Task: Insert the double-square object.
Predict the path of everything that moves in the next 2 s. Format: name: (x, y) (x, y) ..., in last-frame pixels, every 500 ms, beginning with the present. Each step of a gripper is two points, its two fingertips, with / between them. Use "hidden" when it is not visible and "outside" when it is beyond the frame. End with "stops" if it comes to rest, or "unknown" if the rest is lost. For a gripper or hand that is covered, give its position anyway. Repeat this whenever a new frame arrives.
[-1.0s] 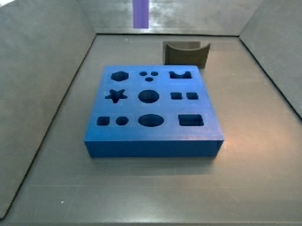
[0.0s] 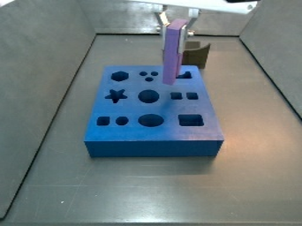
purple double-square peg: (174, 51) (177, 59) (179, 66) (182, 69) (193, 71)
robot gripper: (164, 50)/(181, 52) (167, 57)/(181, 61) (172, 63)/(179, 68) (177, 65)/(179, 72) (188, 67)/(191, 75)

